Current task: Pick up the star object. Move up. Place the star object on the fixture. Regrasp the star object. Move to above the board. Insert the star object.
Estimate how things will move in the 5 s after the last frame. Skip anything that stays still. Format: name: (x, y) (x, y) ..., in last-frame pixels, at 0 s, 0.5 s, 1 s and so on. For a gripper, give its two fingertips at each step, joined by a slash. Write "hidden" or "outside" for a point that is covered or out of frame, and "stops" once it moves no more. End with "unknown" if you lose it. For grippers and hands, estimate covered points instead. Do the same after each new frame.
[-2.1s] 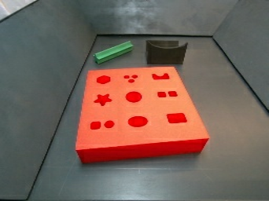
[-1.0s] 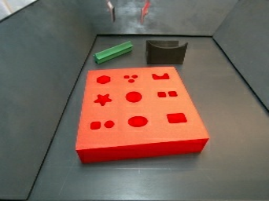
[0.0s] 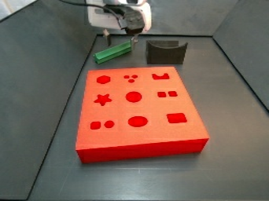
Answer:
green star peg: (113, 52) (113, 54) (113, 55) (112, 55) (110, 54) (109, 46) (108, 33) (106, 16) (107, 8) (115, 13) (129, 13)
gripper: (132, 50)/(111, 46) (127, 55)/(106, 52) (120, 55)/(111, 53) (118, 56)/(109, 54) (117, 56)/(108, 54) (117, 46)/(107, 44) (116, 36)/(106, 34) (115, 18)/(104, 17) (113, 5)/(102, 4) (124, 19)/(112, 18) (136, 26)/(123, 25)

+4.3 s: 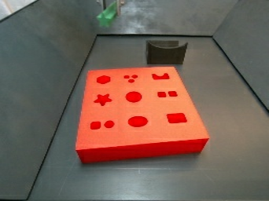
green star peg: (109, 13) (123, 13) (138, 13) (152, 11) (163, 4) (168, 9) (169, 23) (168, 40) (167, 44) stops
gripper: (119, 15)/(106, 14) (131, 23)/(119, 23) (143, 28)/(130, 27) (159, 11)/(146, 11) (170, 6)/(157, 7) (178, 6)/(165, 7) (175, 27)/(163, 27) (174, 45)/(163, 45) (179, 46)/(158, 45) (185, 32)/(158, 32) (189, 12)/(161, 12)

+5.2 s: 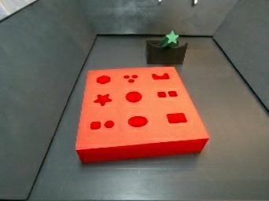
gripper: (194, 5)/(164, 4) outside outside outside outside outside outside (190, 3)/(160, 1) (185, 27)/(157, 27) (182, 43)/(156, 44) (177, 41)/(165, 41)

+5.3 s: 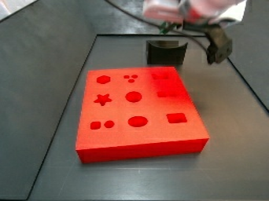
green star peg: (171, 21) (170, 8) hidden hidden hidden hidden (131, 0) (128, 0) (122, 6) (113, 24) (105, 42)
gripper: (179, 29)/(167, 27) (182, 5)/(169, 2) outside outside outside outside outside outside outside (121, 16)/(98, 13) (113, 39)/(91, 35)

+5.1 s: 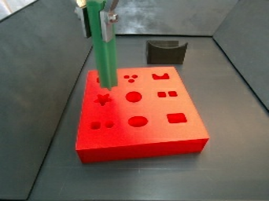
green star peg: (103, 45) (102, 51) (101, 57) (99, 62) (99, 63) (99, 64) stops
gripper: (112, 41)/(91, 36) (108, 52)/(88, 47) (107, 58)/(87, 53) (106, 60)/(87, 54) (105, 61)/(87, 55) (104, 63)/(87, 57) stops

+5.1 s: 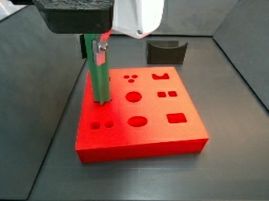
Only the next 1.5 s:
green star peg: (98, 66) (99, 69) (100, 82) (106, 90)
gripper: (103, 64)/(87, 57) (104, 66)/(87, 59) (104, 81)/(89, 74) (113, 87)/(99, 80)

